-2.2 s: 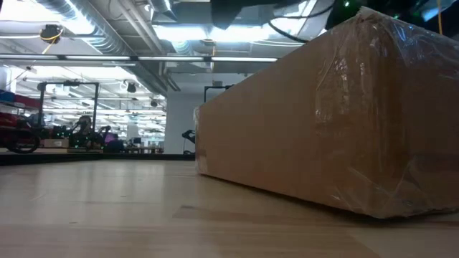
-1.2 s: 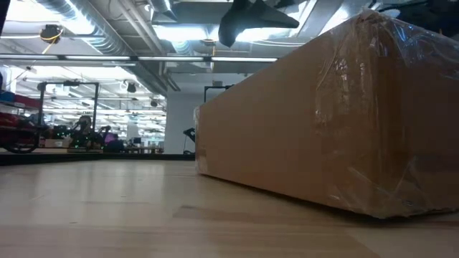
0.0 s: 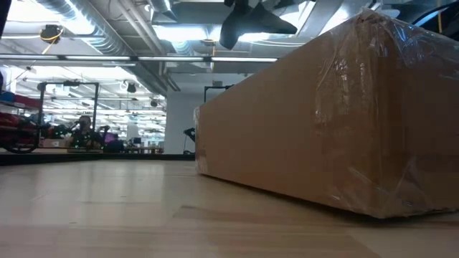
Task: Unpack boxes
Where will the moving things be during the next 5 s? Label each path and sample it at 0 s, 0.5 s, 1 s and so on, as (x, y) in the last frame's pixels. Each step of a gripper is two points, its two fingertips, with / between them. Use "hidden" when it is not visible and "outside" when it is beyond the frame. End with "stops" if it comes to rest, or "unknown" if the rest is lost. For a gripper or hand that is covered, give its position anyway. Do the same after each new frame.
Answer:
brown cardboard box: (341, 125) (341, 125) (341, 125) (342, 125) (345, 125) (346, 125) (346, 125) (348, 125) (350, 125) (354, 126) (358, 128)
left gripper: (297, 31)/(316, 0) (294, 36)/(311, 7) (276, 60)/(294, 39) (262, 86)/(280, 78) (263, 99)/(280, 88) (264, 104)/(280, 92) (264, 104)/(280, 92) (265, 104)/(281, 92) (269, 104)/(284, 92) (271, 104)/(287, 92) (274, 105)/(291, 93)
right gripper: (434, 47)/(455, 39) (435, 47)/(456, 39) (437, 48)/(457, 41) (428, 51)/(448, 43) (404, 53)/(425, 43) (380, 59)/(400, 49) (354, 72)/(371, 63) (332, 78)/(345, 72) (327, 77)/(342, 69) (341, 79)/(376, 62) (345, 81)/(391, 67)

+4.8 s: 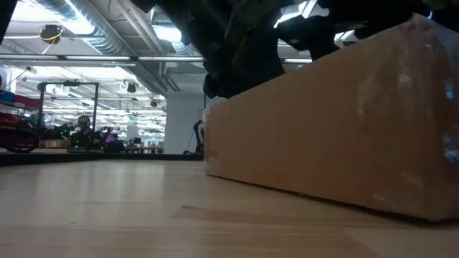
brown cardboard box: (357, 128) (359, 128) (359, 128) (359, 128) (364, 132) (366, 133) (366, 133) (368, 134) (370, 136) (368, 131) (366, 128)
left gripper: (274, 105)/(290, 93) (275, 105)/(292, 94) (275, 105)/(292, 94) (276, 105)/(292, 94) (285, 105)/(301, 96) (287, 105)/(303, 97) (287, 105)/(303, 97) (290, 105)/(306, 97) (296, 104)/(312, 97) (291, 103)/(308, 96) (296, 85)/(309, 67)
right gripper: (341, 80)/(391, 64) (353, 82)/(391, 70) (364, 80)/(378, 75) (364, 80)/(373, 76) (361, 79)/(370, 75) (350, 81)/(359, 77) (346, 87)/(355, 85) (366, 93)/(375, 90) (373, 93)/(382, 89) (356, 77)/(364, 74) (372, 52)/(379, 50)

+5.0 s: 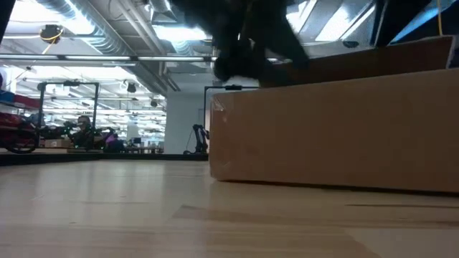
left gripper: (296, 85)/(309, 67) (303, 57)/(320, 36) (308, 0)/(326, 0) (304, 19)/(316, 0) (298, 58)/(309, 36) (296, 89)/(311, 79) (296, 88)/(313, 72) (290, 107)/(308, 90) (293, 110)/(309, 89) (300, 102)/(316, 76) (306, 96)/(322, 65)
right gripper: (372, 52)/(379, 50) outside outside outside (440, 55)/(458, 47) (430, 79)/(453, 79) (433, 79)/(456, 79) (436, 80)/(458, 80) (442, 80)/(458, 80) (450, 80)/(458, 79) (454, 69)/(458, 66)

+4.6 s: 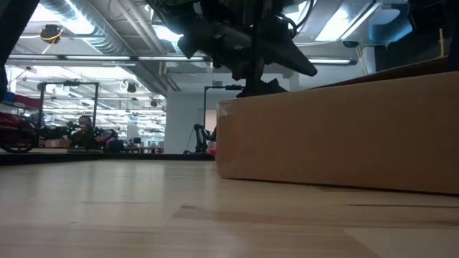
brown cardboard box: (371, 133) (368, 130) (366, 127) (361, 123) (330, 120) stops
left gripper: (301, 100)/(317, 73) (307, 94)/(323, 63) (313, 88)/(328, 53) (322, 74)/(338, 35) (355, 8)/(366, 0) (351, 17)/(359, 0) (323, 5)/(337, 0) (285, 41)/(293, 15) (280, 58)/(289, 40) (272, 78)/(282, 66) (271, 85)/(282, 73)
right gripper: (452, 80)/(458, 79) (455, 66)/(458, 62) (458, 52)/(458, 46) (458, 40)/(458, 33) (423, 68)/(455, 80) outside outside outside outside (302, 30)/(330, 18) (312, 46)/(338, 37)

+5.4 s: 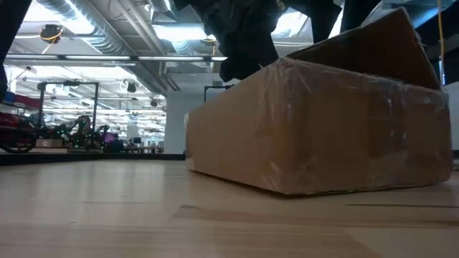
brown cardboard box: (327, 120) (326, 120) (325, 121) (325, 121) (323, 122) (312, 121) (305, 121) (306, 109) (308, 105) (304, 102) (287, 99)
left gripper: (271, 86)/(283, 73) (270, 72)/(280, 55) (266, 70)/(279, 54) (259, 83)/(278, 75) (256, 92)/(274, 86) (253, 90)/(270, 83) (250, 85)/(268, 74) (237, 56)/(254, 39) (226, 39)/(242, 18) (219, 32)/(233, 11) (215, 39)/(231, 18)
right gripper: (319, 54)/(343, 47) (323, 49)/(347, 39) (322, 41)/(346, 31) (318, 29)/(342, 18) (315, 32)/(344, 21) (319, 43)/(349, 36) (321, 45)/(349, 40) (316, 16)/(348, 9) outside outside outside

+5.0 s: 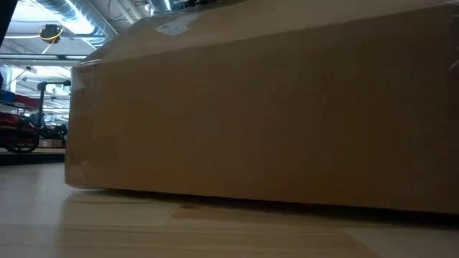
brown cardboard box: (287, 99) (280, 97) (251, 100) (251, 100) (251, 100) (254, 98) (255, 95) (248, 91) (272, 98) (291, 106) (300, 114)
left gripper: (215, 39)/(231, 18) outside outside outside outside outside outside outside (229, 75)/(222, 61) (242, 84)/(231, 72) (251, 91)/(237, 80)
right gripper: outside outside outside outside outside outside outside outside outside (312, 72)/(319, 61) (319, 79)/(328, 70)

